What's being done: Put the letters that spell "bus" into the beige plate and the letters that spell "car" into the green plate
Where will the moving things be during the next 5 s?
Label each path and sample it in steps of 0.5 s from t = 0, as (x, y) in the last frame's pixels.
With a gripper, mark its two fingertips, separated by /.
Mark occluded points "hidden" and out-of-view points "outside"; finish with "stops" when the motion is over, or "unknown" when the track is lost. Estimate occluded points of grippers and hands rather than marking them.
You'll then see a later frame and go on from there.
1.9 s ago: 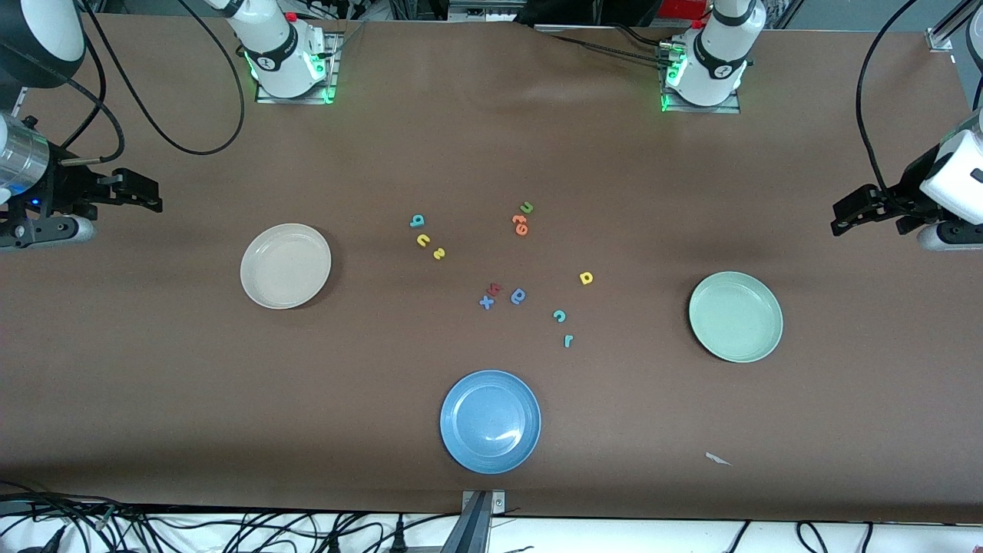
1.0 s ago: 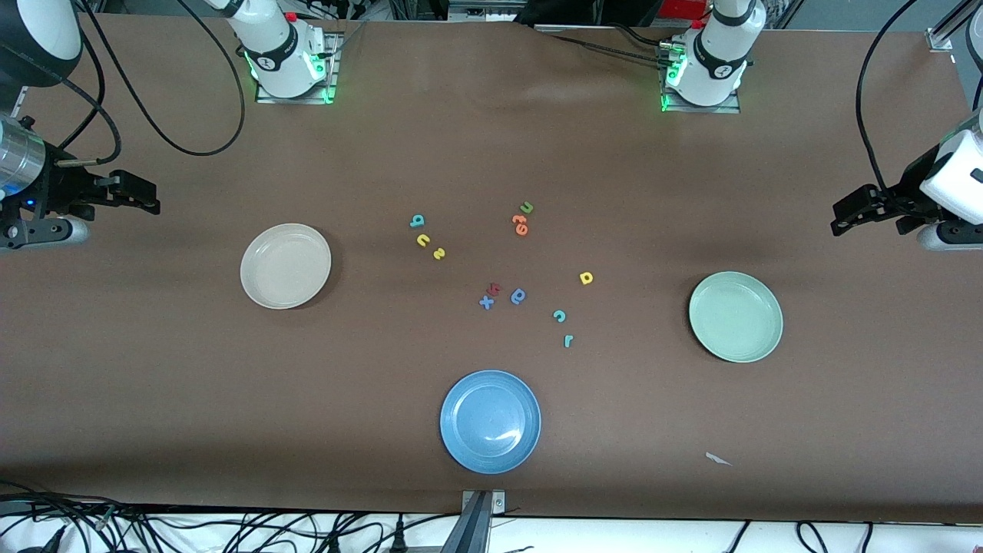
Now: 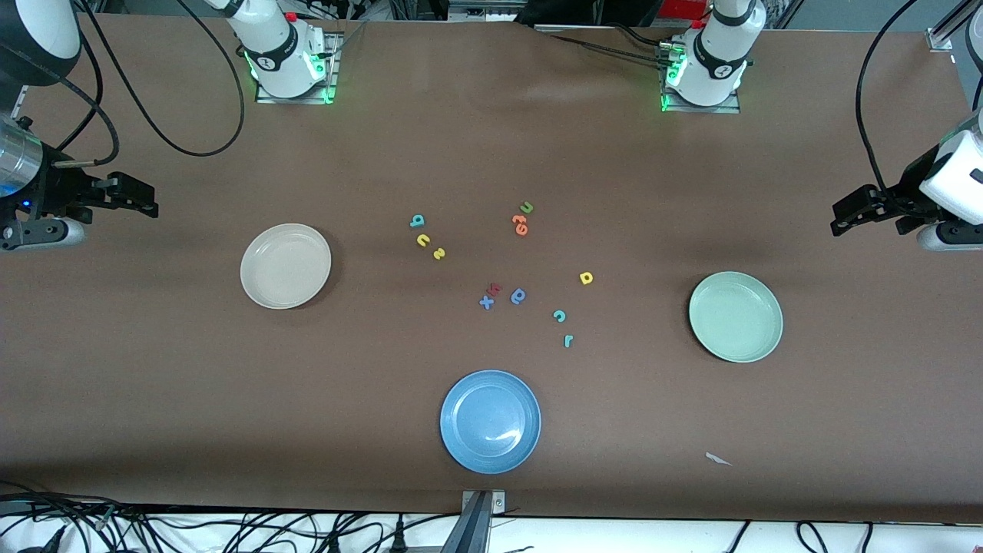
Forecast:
robot's left gripper: (835, 230)/(895, 228) (835, 230)/(895, 228) (835, 230)/(895, 228) (835, 230)/(895, 228) (835, 230)/(895, 228) (835, 230)/(895, 228) (835, 230)/(895, 228) (835, 230)/(895, 228) (838, 230)/(898, 228) (823, 251)/(880, 249) (749, 292)/(795, 290)

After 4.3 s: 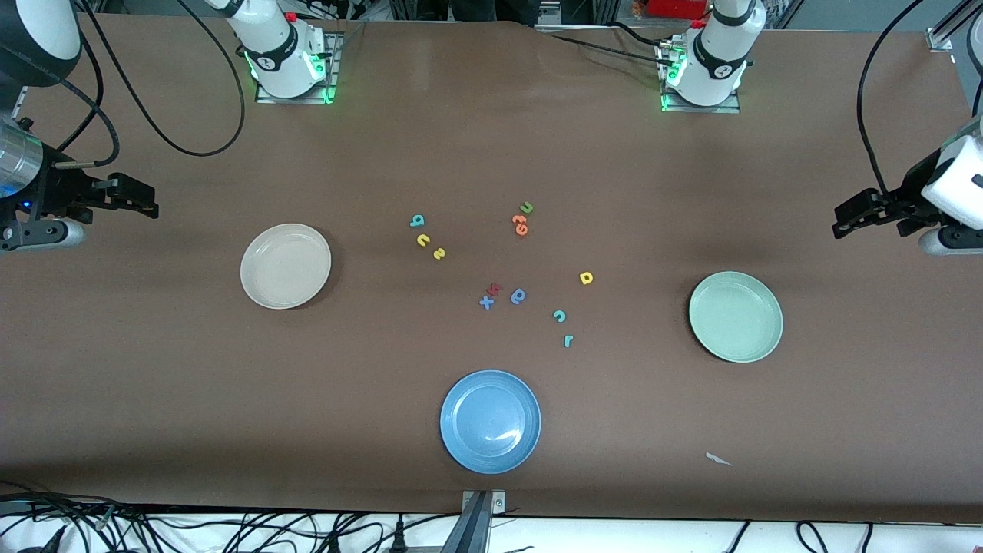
robot's left gripper: (836, 233)/(896, 231) (785, 281)/(835, 278) (680, 312)/(724, 307) (585, 305)/(624, 294) (563, 282)/(598, 270) (571, 279)/(594, 270) (576, 279)/(592, 273) (579, 278)/(591, 275) (589, 284)/(600, 280) (657, 301)/(669, 299) (735, 309)/(749, 312)
robot's right gripper: (95, 218)/(154, 212) (94, 218)/(154, 213) (94, 219)/(154, 214) (95, 225)/(155, 220) (96, 224)/(156, 219) (98, 223)/(158, 218) (112, 228)/(170, 219) (161, 249)/(214, 240) (237, 263)/(286, 258) (265, 263)/(312, 259) (320, 264)/(364, 264)

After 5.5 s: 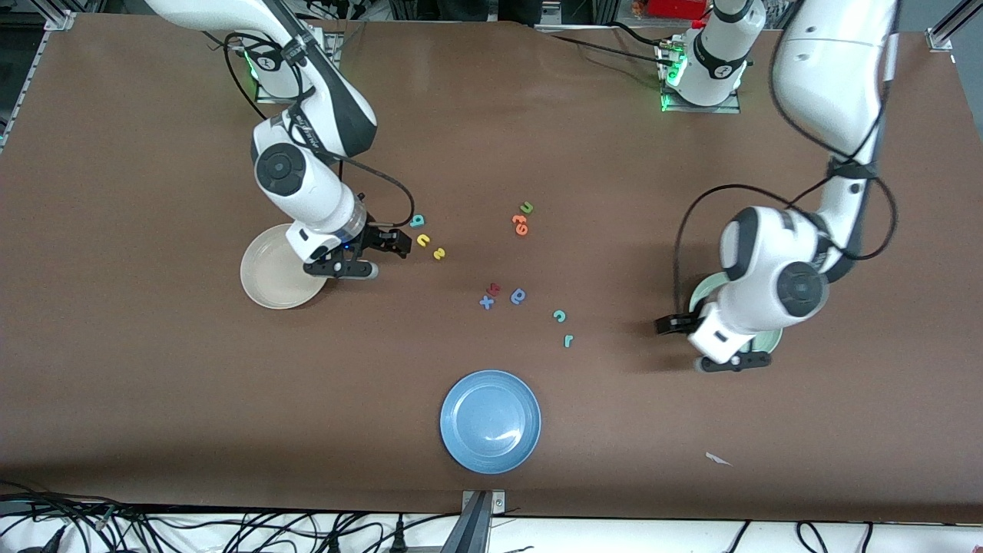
robot's left gripper: (661, 329)/(701, 325) (588, 351)/(624, 333) (561, 355)/(596, 336) (554, 350)/(584, 335) (561, 344)/(577, 337) (566, 341)/(574, 338) (569, 340)/(570, 339) (570, 339)/(570, 339) (567, 337)/(575, 334) (562, 337)/(581, 329) (558, 331)/(579, 323)
robot's right gripper: (362, 252)/(402, 254) (386, 234)/(425, 235) (397, 222)/(435, 223) (396, 219)/(434, 218) (399, 220)/(436, 218) (403, 222)/(434, 220) (411, 223)/(429, 222) (414, 224)/(426, 223) (380, 234)/(393, 233) (312, 250)/(326, 247) (272, 256)/(286, 251)

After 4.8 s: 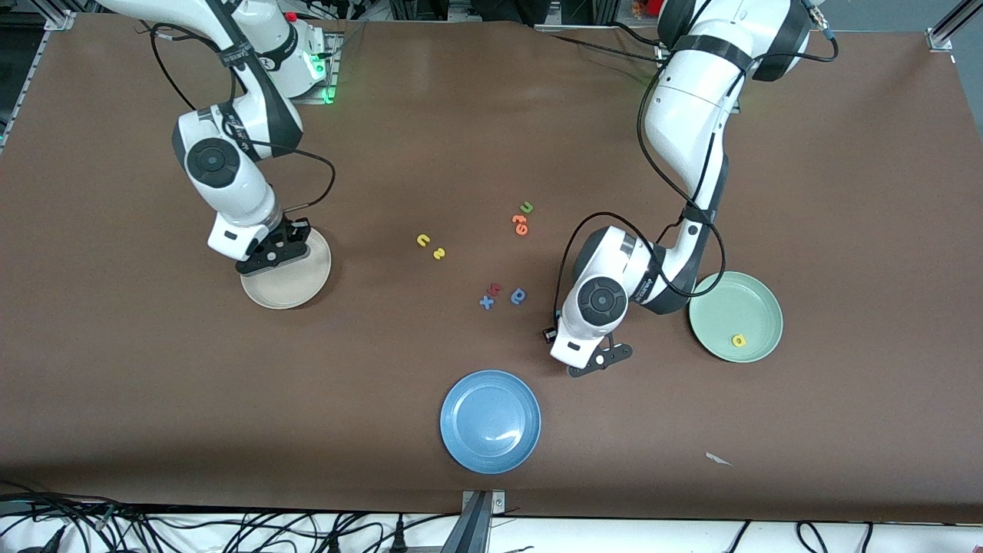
robot's left gripper: (560, 334)/(581, 326) (557, 328)/(575, 322) (560, 327)/(571, 323) (562, 326)/(569, 323) (567, 327)/(574, 325) (632, 335)/(640, 333) (715, 337)/(724, 337) (736, 327)/(746, 327) (679, 322)/(717, 319) (569, 314)/(606, 301) (549, 326)/(581, 305)
robot's right gripper: (281, 255)/(295, 250) (248, 258)/(261, 253) (244, 259)/(261, 252) (233, 262)/(269, 248) (264, 257)/(303, 243) (306, 247)/(346, 239) (363, 239)/(402, 234) (387, 236)/(425, 232) (397, 238)/(434, 235) stops

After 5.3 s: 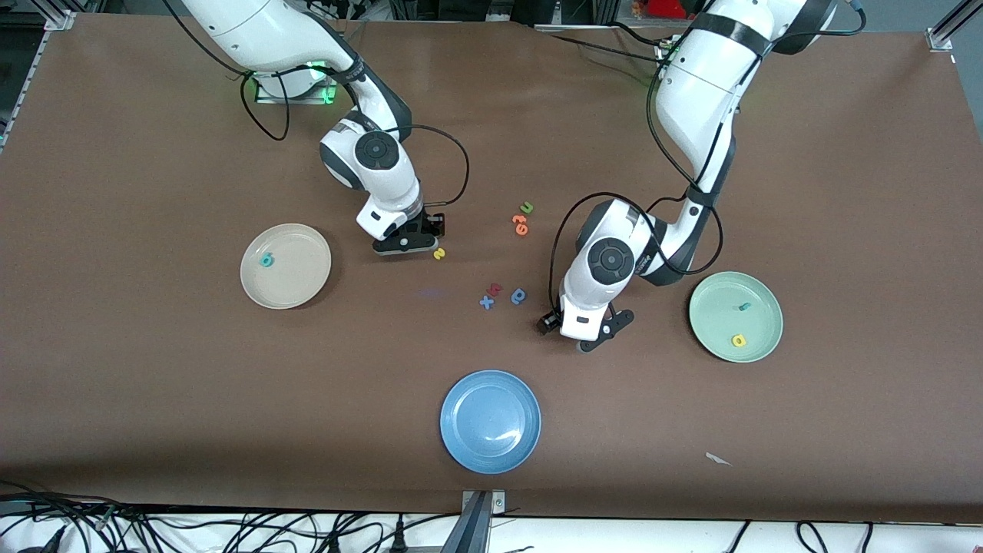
robot's left gripper: (547, 326)/(575, 306) (552, 322)/(571, 309) (557, 318)/(566, 312) (567, 317)/(575, 311) (650, 323)/(661, 320) (735, 318)/(749, 321) (737, 323)/(780, 329) (786, 316)/(838, 318) (844, 279)/(911, 280) (831, 244)/(897, 247) (821, 247)/(884, 250)
robot's right gripper: (408, 244)/(431, 241) (413, 244)/(429, 242) (415, 244)/(427, 243) (383, 254)/(397, 253) (321, 263)/(335, 260) (280, 263)/(294, 259) (271, 262)/(286, 257) (263, 263)/(294, 254) (292, 254)/(325, 246) (356, 250)/(392, 246) (406, 250)/(441, 248)

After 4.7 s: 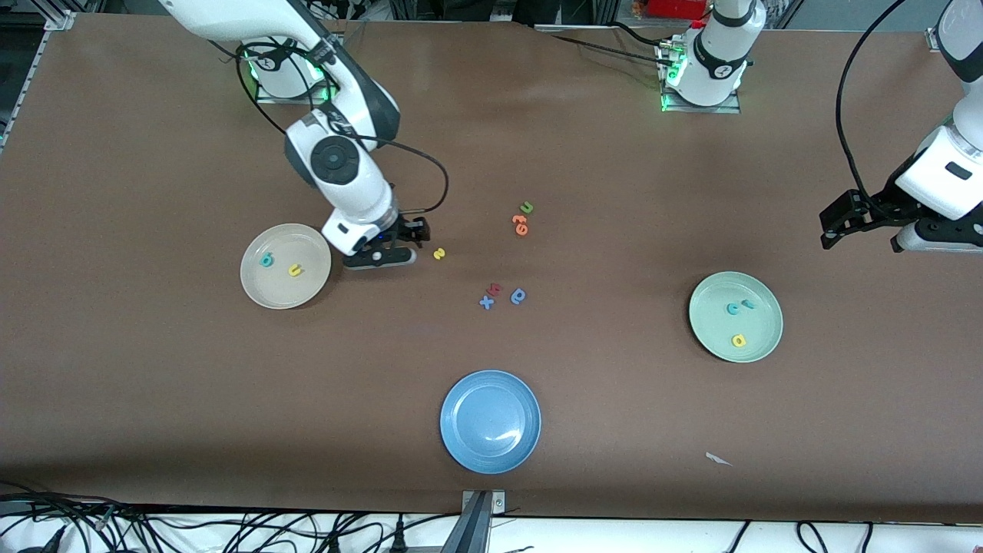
robot's right gripper: (382, 248)/(418, 245) (412, 251)/(447, 250) (425, 253)/(459, 252) (426, 256)/(455, 255) (431, 257)/(446, 257) (433, 258)/(444, 257) (399, 268)/(411, 267) (324, 263)/(336, 261) (292, 256)/(306, 253) (280, 256)/(319, 248) (275, 259)/(319, 251)

